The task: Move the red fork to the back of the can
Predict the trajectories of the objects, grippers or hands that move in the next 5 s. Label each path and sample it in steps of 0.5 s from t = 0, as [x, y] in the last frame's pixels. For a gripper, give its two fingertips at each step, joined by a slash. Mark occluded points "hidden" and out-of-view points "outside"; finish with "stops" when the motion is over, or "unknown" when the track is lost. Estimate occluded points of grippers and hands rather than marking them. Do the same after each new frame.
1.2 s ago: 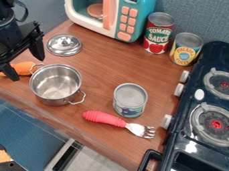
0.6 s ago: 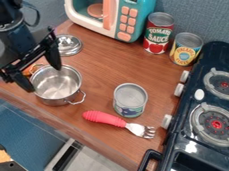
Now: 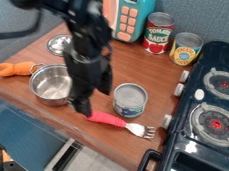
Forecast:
red-handled fork: [119, 124] [119, 121] [120, 120] [119, 119] [120, 94] [127, 53] [142, 59] [144, 68] [143, 63] [140, 64] [139, 69]
steel pot: [56, 85] [56, 85] [56, 85] [56, 84] [55, 82] [54, 80] stops
black robot gripper: [88, 116]/[107, 94] [96, 122]/[112, 102] [99, 125]/[110, 109] [98, 119]/[108, 107] [97, 92]/[109, 81] [108, 49]/[121, 41] [131, 51]/[145, 51] [138, 61]/[152, 63] [137, 58]/[150, 61] [134, 59]/[148, 62] [130, 63]/[148, 67]

